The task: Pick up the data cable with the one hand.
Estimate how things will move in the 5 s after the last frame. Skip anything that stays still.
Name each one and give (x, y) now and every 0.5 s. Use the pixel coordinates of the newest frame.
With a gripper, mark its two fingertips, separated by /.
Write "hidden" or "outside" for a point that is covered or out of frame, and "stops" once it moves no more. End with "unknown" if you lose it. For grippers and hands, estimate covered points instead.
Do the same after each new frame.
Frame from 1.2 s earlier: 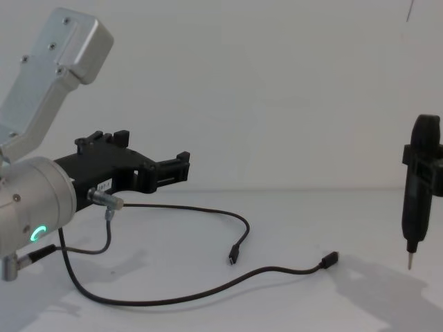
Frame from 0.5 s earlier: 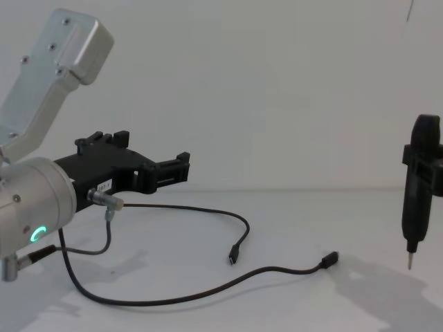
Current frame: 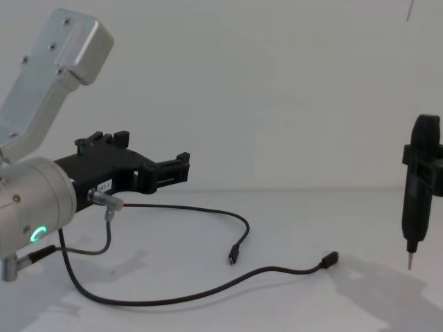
black data cable: (181, 260) (181, 260) (181, 260) (181, 260) (181, 260) (181, 260) (181, 260) (181, 260) (181, 260) (181, 258) (177, 251)
black test pen: (419, 187) (419, 187) (419, 187) (419, 187) (419, 187) (419, 187) (419, 187) (419, 187) (419, 187) (419, 186) (419, 169)
left gripper: (184, 165)/(123, 139) (191, 169)/(132, 143) (208, 184)/(154, 156) (233, 209)/(185, 182) (255, 234)/(208, 209) (269, 257)/(225, 232) (277, 276)/(237, 252) (277, 287)/(241, 264) (271, 290)/(243, 271) (259, 285)/(247, 274) (254, 271)/(249, 266)
right gripper: (418, 163)/(408, 154) (418, 163)/(408, 154) (418, 163)/(408, 154) (418, 163)/(408, 154) (418, 163)/(408, 154) (418, 163)/(408, 154) (418, 163)/(408, 154) (418, 163)/(408, 154) (418, 163)/(408, 154) (418, 162)/(408, 152) (418, 145)/(407, 136)

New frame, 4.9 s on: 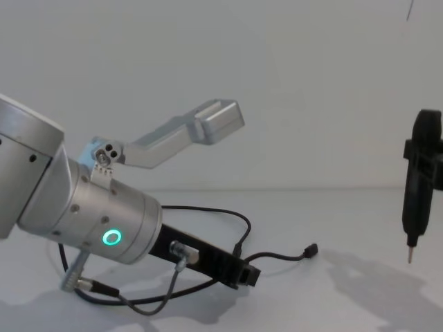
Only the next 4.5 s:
black data cable: (177, 255) (177, 239) (175, 228) (174, 223) stops
black test pen: (420, 181) (414, 121) (401, 81) (389, 64) (378, 67) (368, 74) (359, 81) (357, 85) (355, 89) (354, 92)
left gripper: (255, 278)/(250, 273) (249, 243)/(244, 238) (242, 222)/(237, 216) (239, 213)/(234, 207) (238, 212)/(234, 206) stops
right gripper: (419, 158)/(408, 148) (413, 96)/(404, 89) (401, 56)/(393, 49) (389, 40)/(381, 34) (379, 43)/(371, 37) (370, 49)/(362, 42) (360, 55)/(352, 48) (358, 59)/(351, 52) (356, 63)/(349, 56) (355, 66)/(347, 59)

